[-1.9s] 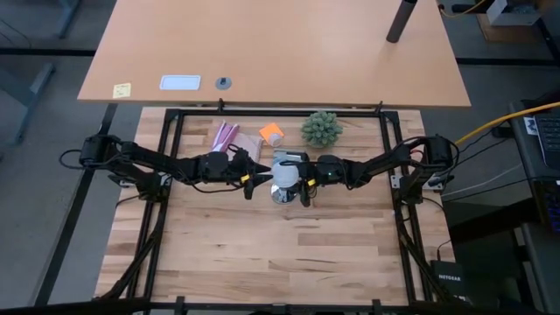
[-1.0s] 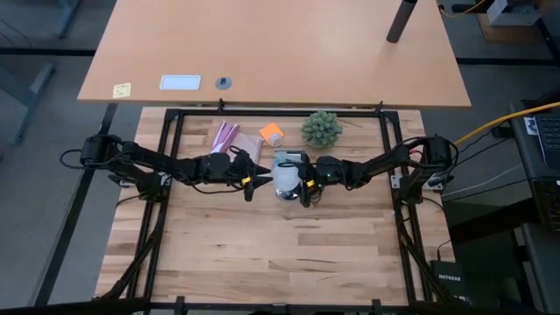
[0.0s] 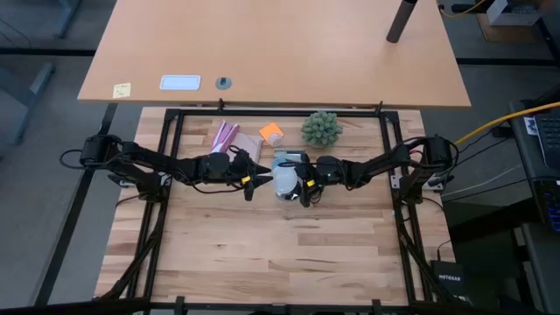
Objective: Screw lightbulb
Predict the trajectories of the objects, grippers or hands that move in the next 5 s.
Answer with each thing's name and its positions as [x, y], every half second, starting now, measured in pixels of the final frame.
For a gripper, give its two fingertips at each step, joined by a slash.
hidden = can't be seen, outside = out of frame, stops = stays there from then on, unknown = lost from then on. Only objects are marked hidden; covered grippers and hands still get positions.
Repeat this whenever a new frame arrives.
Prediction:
white lightbulb: [285, 179] [285, 178] [285, 174] [290, 171] [296, 170] [298, 170] [297, 172] [293, 173] stops
robot's left gripper: [271, 171]/[273, 178] [271, 171]/[273, 177] [271, 165]/[273, 171] [264, 157]/[265, 164] [258, 162]/[260, 169] [256, 165]/[258, 172] [264, 164]/[266, 171] [267, 165]/[269, 171] [274, 160]/[276, 167] [293, 165]/[295, 173] [293, 167]/[295, 174]
robot's right gripper: [281, 188]/[282, 176] [281, 186]/[282, 178] [281, 184]/[282, 176] [288, 181]/[288, 173] [299, 183]/[299, 175] [290, 180]/[292, 172] [287, 182]/[288, 175] [285, 185]/[287, 178] [283, 186]/[285, 179] stops

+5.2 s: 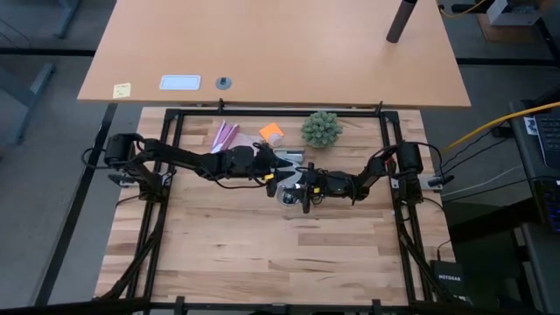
robot's left gripper: [293, 167]/[295, 174] [293, 167]/[294, 175] [292, 168]/[294, 175] [292, 168]/[294, 175] [292, 168]/[294, 175] [293, 169]/[294, 177] [293, 169]/[294, 177] [293, 168]/[295, 176] [292, 161]/[294, 169] [272, 168]/[273, 176] [273, 183]/[275, 190]
robot's right gripper: [284, 190]/[285, 181] [284, 191]/[285, 182] [287, 191]/[288, 182] [295, 189]/[296, 180] [309, 171]/[312, 163] [295, 169]/[299, 160] [296, 167]/[297, 164] [295, 173]/[295, 172] [295, 176]/[295, 175] [297, 179]/[297, 178] [298, 179]/[298, 179]

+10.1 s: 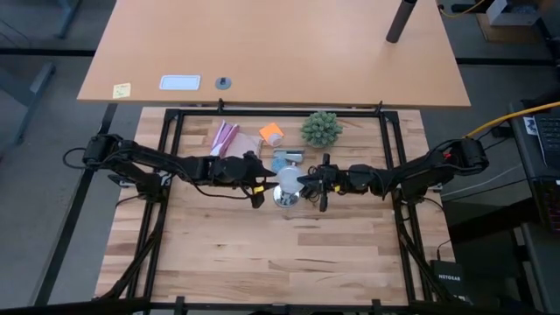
robot's right gripper: [297, 181]/[297, 180] [297, 182]/[297, 181] [297, 182]/[297, 181] [297, 181]/[297, 180] [297, 180]/[297, 179] [297, 180]/[297, 180] [298, 177]/[298, 177] [301, 167]/[301, 167] stops

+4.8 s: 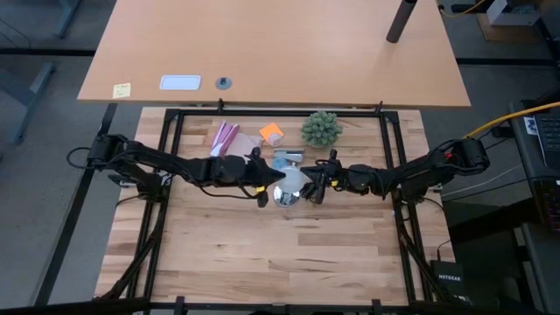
robot's left gripper: [285, 174]/[285, 175] [276, 189]/[276, 190] [278, 187]/[278, 188] [277, 183]/[277, 183] [273, 178]/[274, 178] [274, 174]/[274, 174] [271, 174]/[271, 175] [266, 183]/[266, 183] [266, 188]/[266, 188] [241, 179]/[241, 179] [229, 178]/[229, 178]
robot's right gripper: [301, 170]/[301, 169] [301, 170]/[301, 169] [300, 171]/[300, 171] [300, 174]/[300, 173] [298, 183]/[298, 182] [298, 183]/[298, 183] [298, 180]/[298, 179] [299, 177]/[299, 177] [300, 164]/[301, 163] [297, 163]/[297, 162] [300, 157]/[300, 156]

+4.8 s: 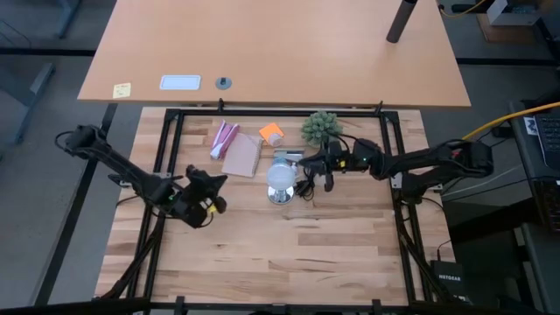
robot's left gripper: [227, 176]/[228, 176] [236, 173]/[236, 173] [237, 166]/[237, 166] [258, 176]/[258, 176] [264, 183]/[264, 183] [267, 185]/[267, 185] [267, 187]/[267, 187] [268, 189]/[268, 189] [268, 185]/[268, 185] [268, 181]/[268, 181] [267, 179]/[267, 179]
robot's right gripper: [299, 162]/[299, 161] [301, 150]/[301, 149] [300, 158]/[300, 157] [297, 162]/[297, 161] [297, 163]/[297, 163] [297, 166]/[297, 166] [297, 165]/[297, 165] [295, 163]/[295, 163] [294, 171]/[294, 171] [294, 172]/[294, 172] [293, 180]/[293, 179]

